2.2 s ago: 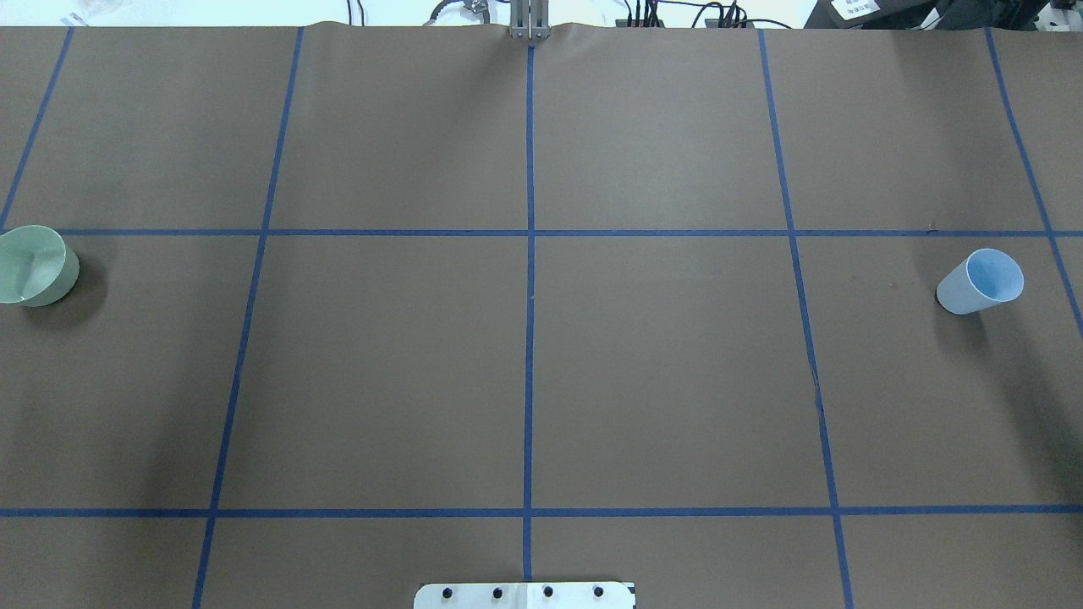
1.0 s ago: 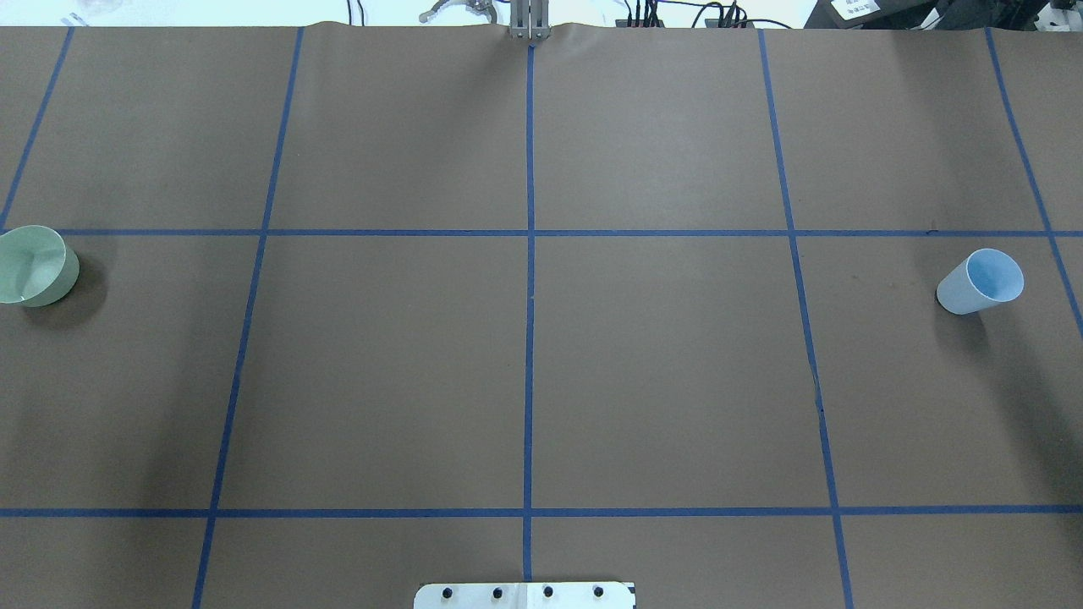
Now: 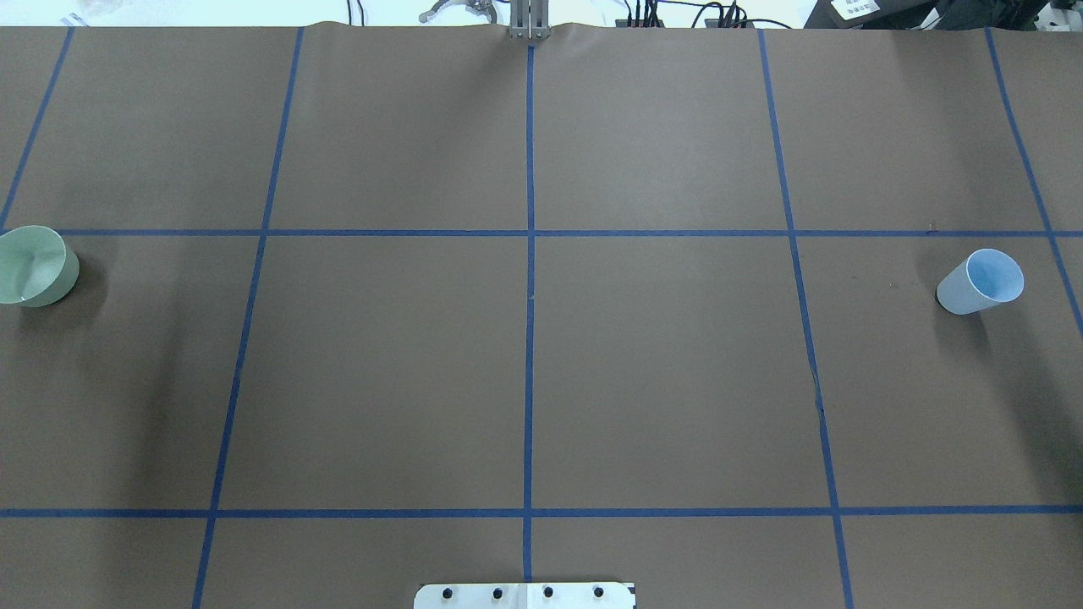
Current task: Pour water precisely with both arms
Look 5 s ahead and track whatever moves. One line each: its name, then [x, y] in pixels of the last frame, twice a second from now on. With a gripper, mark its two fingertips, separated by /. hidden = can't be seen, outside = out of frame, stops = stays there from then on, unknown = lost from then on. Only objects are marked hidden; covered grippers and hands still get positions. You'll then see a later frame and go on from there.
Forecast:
pale green bowl: [34, 266] [34, 266] [39, 261] [44, 255] [71, 238] [131, 209] [254, 221] [370, 252] [527, 301] [541, 315] [541, 314]
robot's left gripper: outside outside outside/[9, 264] outside/[7, 267] [28, 248]/[29, 248] [89, 214]/[90, 214] [234, 235]/[235, 234] [405, 280]/[407, 279] [491, 316]/[492, 316] [499, 326]/[501, 326] [496, 322]/[506, 320]
robot's right gripper: outside outside outside outside outside outside outside outside outside stops

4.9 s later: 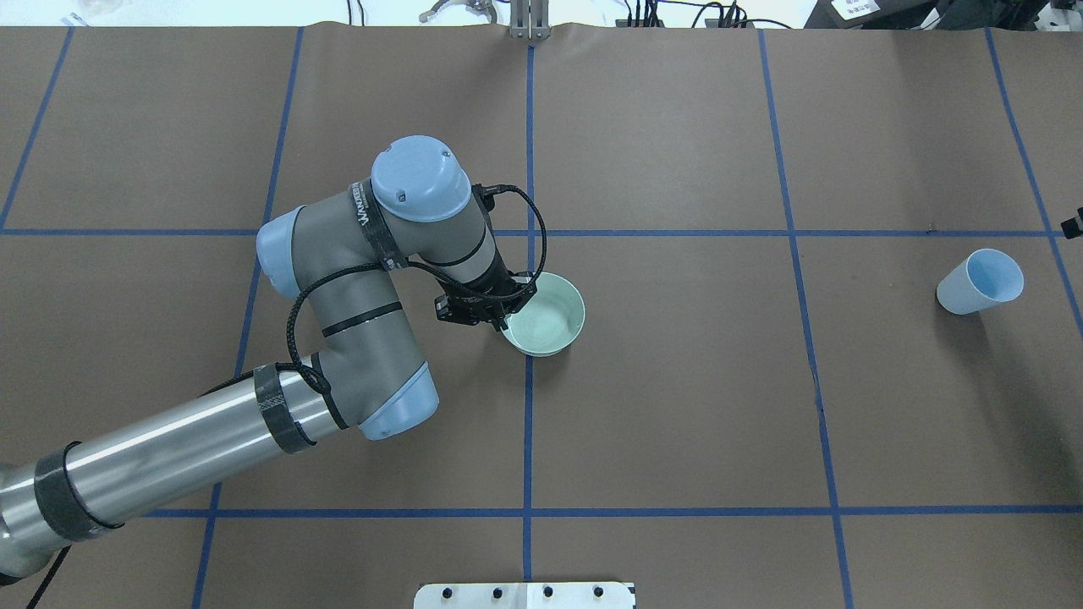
robot's left gripper: [498, 323]/[504, 321] [489, 316]/[512, 310] [445, 303]/[494, 288] [432, 297]/[481, 281] [429, 292]/[479, 276] [429, 290]/[479, 274] [429, 289]/[479, 272] [427, 289]/[477, 273] [423, 287]/[473, 270] stops
robot's right gripper: [1081, 235]/outside outside [1081, 255]/outside [1065, 287]/outside [1050, 311]/outside [1029, 310]/[1069, 279] [1018, 312]/[1060, 279] [1002, 316]/[1044, 282] [985, 302]/[1028, 269] [975, 297]/[1018, 265] [964, 300]/[1006, 268]

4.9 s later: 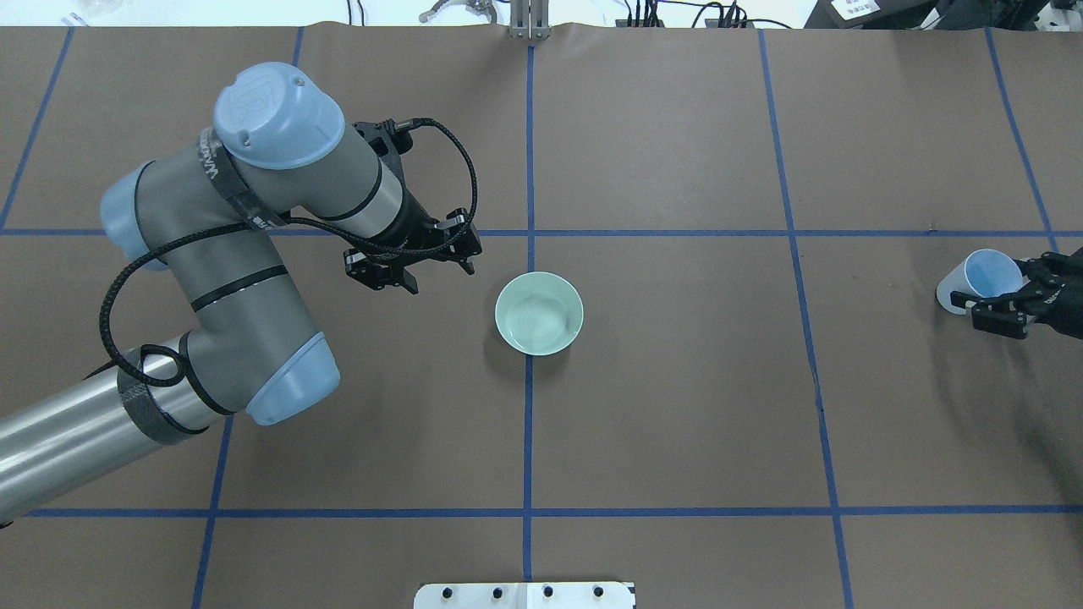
light blue cup: [981, 281] [981, 281] [981, 281] [960, 263] [934, 241] [890, 212] [777, 227] [667, 256] [622, 269] [598, 285] [596, 303]
robot's left gripper: [418, 286]/[469, 269] [417, 286]/[468, 268] [416, 285]/[468, 268] [416, 286]/[467, 268] [409, 276]/[460, 258] [356, 264]/[407, 249] [313, 254]/[363, 242] [294, 247]/[344, 236] stops
robot's right gripper: [964, 300]/[1007, 267] [962, 301]/[1004, 269] [962, 301]/[1003, 270] [962, 297]/[996, 271] [930, 267]/[961, 243] [876, 219]/[914, 196] [762, 239]/[806, 214] [628, 279]/[677, 259] [603, 290]/[653, 273] [584, 292]/[631, 275] [582, 317]/[624, 293]

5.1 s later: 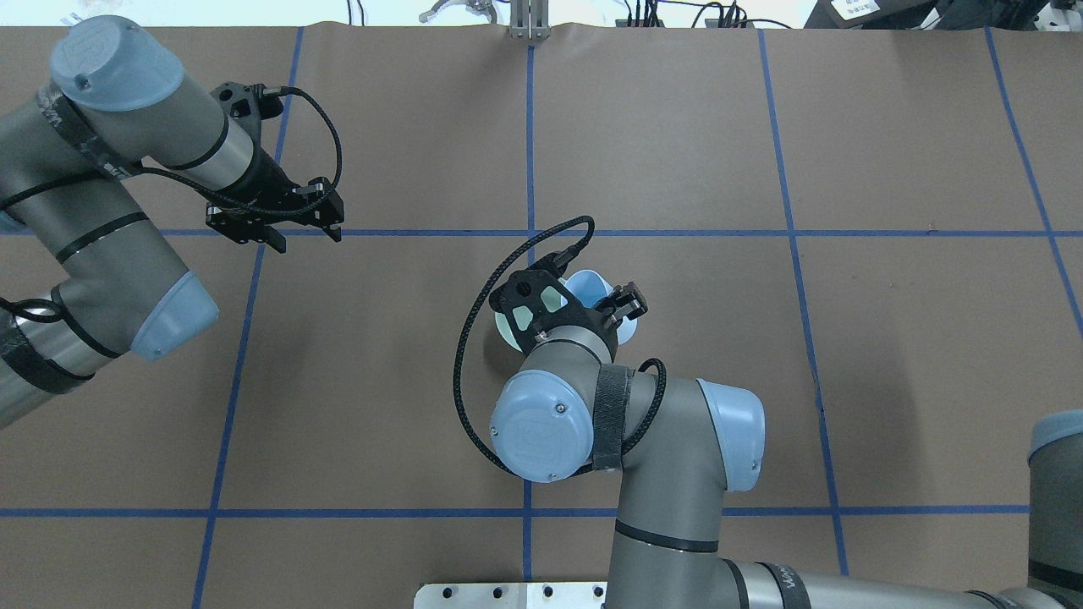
light blue cup: [596, 306] [606, 309] [616, 312] [615, 312] [606, 311] [599, 310] [601, 310] [597, 309] [590, 308] [591, 305] [627, 290]
robot's left gripper: [287, 247]/[338, 237] [286, 247]/[337, 237] [284, 250]/[334, 240] [276, 256]/[327, 246] [274, 257]/[325, 247] [273, 258]/[325, 248] stops
robot's right gripper: [582, 321]/[623, 296] [592, 339]/[627, 306] [612, 338]/[640, 298] [604, 335]/[629, 293] [592, 327]/[613, 284] [588, 324]/[606, 280] [598, 325]/[615, 280] [596, 322]/[611, 276] [589, 318]/[603, 271] [578, 316]/[602, 275] [605, 309]/[648, 280]

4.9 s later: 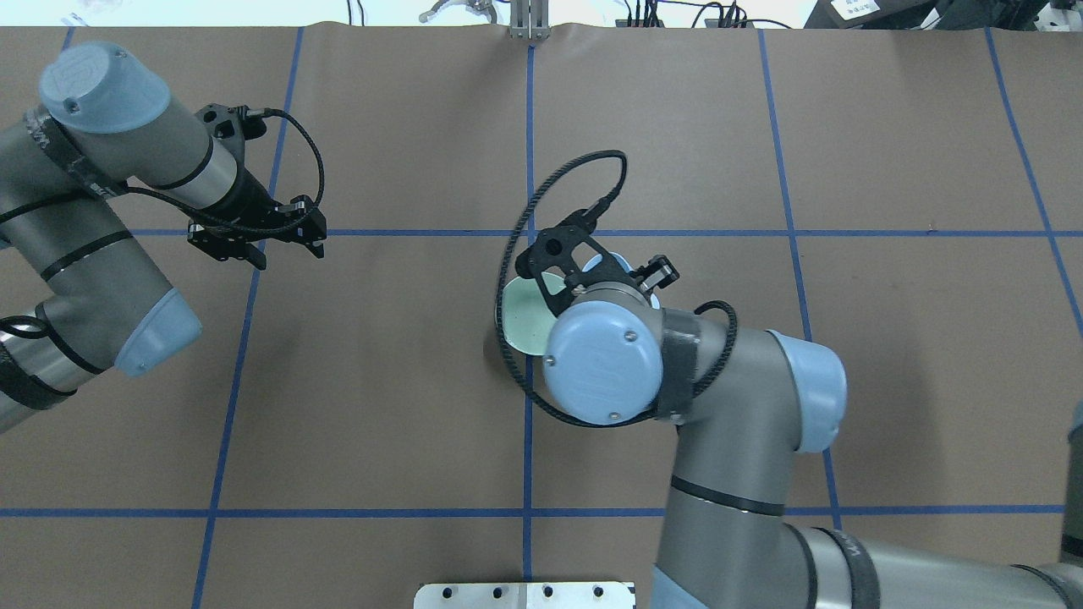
light blue cup: [619, 291] [701, 283] [854, 279] [929, 288] [984, 305] [987, 308] stops
robot's left gripper: [267, 264]/[320, 253] [267, 265]/[320, 254] [264, 267]/[318, 256] [264, 267]/[318, 256] [264, 267]/[318, 256] [265, 266]/[319, 255] [266, 265]/[321, 254] [272, 265]/[328, 251] [350, 301]/[408, 285] [416, 310]/[473, 294] [463, 315]/[517, 302]
robot's right gripper: [601, 310]/[643, 279] [675, 298]/[722, 277] [830, 292]/[874, 276] [947, 305]/[986, 292] [974, 316]/[1013, 304] [972, 320]/[1026, 304] [998, 304]/[1050, 288] [1033, 277]/outside [1033, 217]/outside [1059, 167]/outside outside

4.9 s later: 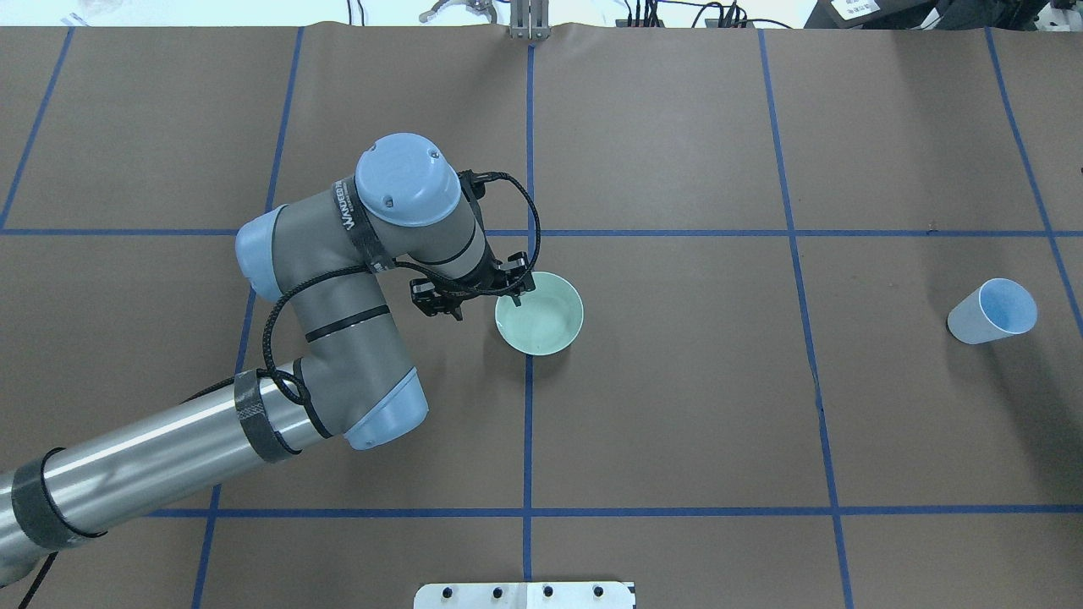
pale green bowl: [540, 313] [540, 313] [544, 321] [519, 303] [486, 277] [333, 283] [164, 294] [114, 299] [103, 310] stops
robot's left gripper: [461, 313]/[515, 300] [475, 329]/[522, 319] [490, 336]/[518, 330] [503, 319]/[504, 319] [406, 284]/[407, 283] [239, 290]/[240, 290] [120, 297]/[122, 297] [72, 300]/[73, 300] [46, 303]/[62, 303] outside/[9, 241] outside

